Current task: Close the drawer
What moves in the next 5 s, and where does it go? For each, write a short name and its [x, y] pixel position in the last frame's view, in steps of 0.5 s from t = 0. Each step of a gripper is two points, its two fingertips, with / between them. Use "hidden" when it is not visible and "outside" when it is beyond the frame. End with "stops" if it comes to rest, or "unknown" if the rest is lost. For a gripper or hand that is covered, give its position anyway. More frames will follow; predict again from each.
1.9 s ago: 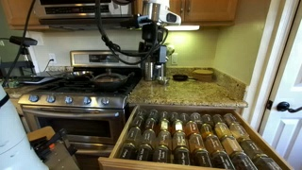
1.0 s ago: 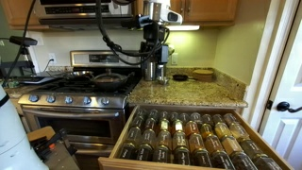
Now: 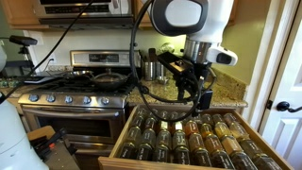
wooden spice drawer: [192, 140] [192, 140] [192, 140] [192, 140] [192, 140] [192, 140] [192, 140] [192, 139] [191, 138] [191, 134] [189, 123]
gripper: [195, 116]/[181, 101] [197, 119]/[183, 104] [197, 135]/[186, 116] [201, 162]/[191, 139] outside/[197, 151] outside/[208, 165] outside outside outside [203, 164]/[203, 164] [195, 133]/[195, 132]

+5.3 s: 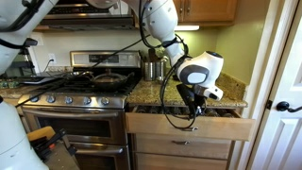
wooden spice drawer: [187, 116] [186, 112] [186, 112] [186, 112] [186, 112] [186, 112] [186, 112] [186, 111] [185, 110] stops
gripper: [191, 118]/[191, 118] [197, 118]/[197, 117] [201, 124]/[200, 123] [198, 125]/[196, 122] [199, 127]/[196, 121] [194, 130]/[191, 121] [188, 124]/[188, 123] [185, 121]/[185, 121] [185, 118]/[185, 118] [186, 120]/[185, 117] [192, 129]/[189, 119]

